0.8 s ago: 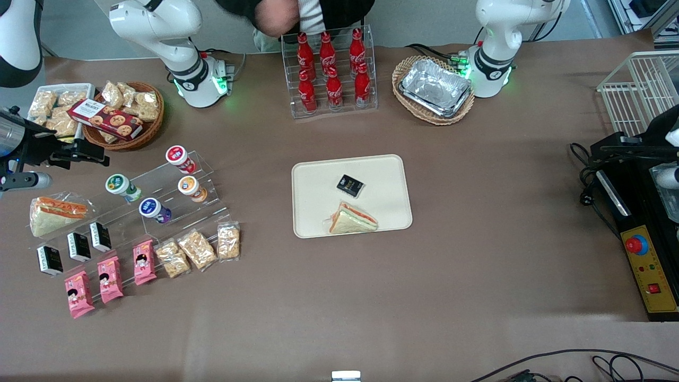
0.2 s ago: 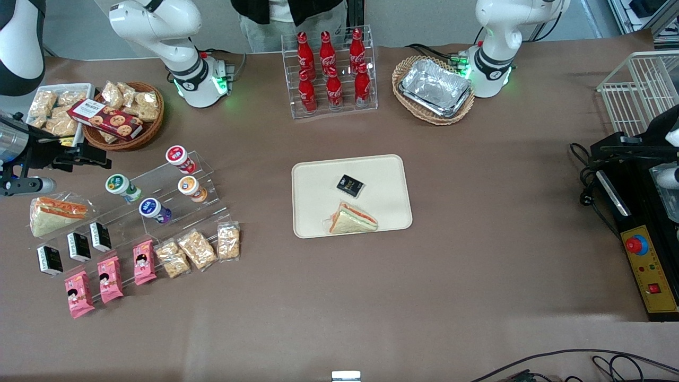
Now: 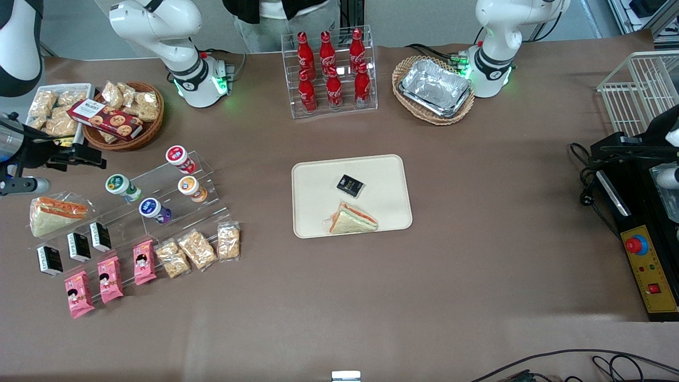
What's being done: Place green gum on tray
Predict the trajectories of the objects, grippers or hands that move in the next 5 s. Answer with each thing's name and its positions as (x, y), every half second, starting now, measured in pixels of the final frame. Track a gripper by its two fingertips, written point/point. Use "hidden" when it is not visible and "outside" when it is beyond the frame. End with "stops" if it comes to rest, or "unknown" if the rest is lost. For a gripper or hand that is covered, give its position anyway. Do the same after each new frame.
green-lidded gum bottle: (123, 188) (123, 188) (123, 188) (123, 188) (123, 188) (123, 188) (123, 188) (123, 188) (113, 178) (113, 156) (159, 136)
gripper: (69, 167)/(104, 164) (66, 147)/(100, 144) (62, 146)/(94, 143) (70, 157)/(101, 155) (96, 179)/(126, 177) (105, 182)/(134, 180) (110, 184)/(139, 182) (118, 185)/(135, 183) (109, 180)/(127, 179) (87, 147)/(106, 145) (155, 126)/(175, 125)

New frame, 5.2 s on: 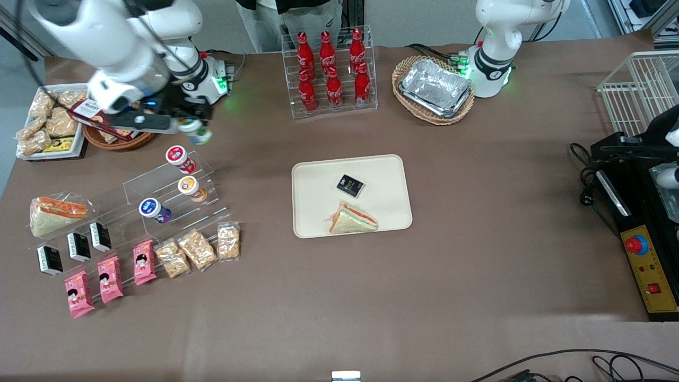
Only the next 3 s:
green-lidded gum bottle: (195, 131) (230, 145) (265, 159) (299, 174) (308, 174) stops
gripper: (188, 121)/(209, 122) (255, 135)/(274, 139) (287, 164)/(303, 167) (293, 169)/(309, 171) (303, 170)/(317, 173) (299, 169)/(322, 174) (266, 162)/(294, 168)

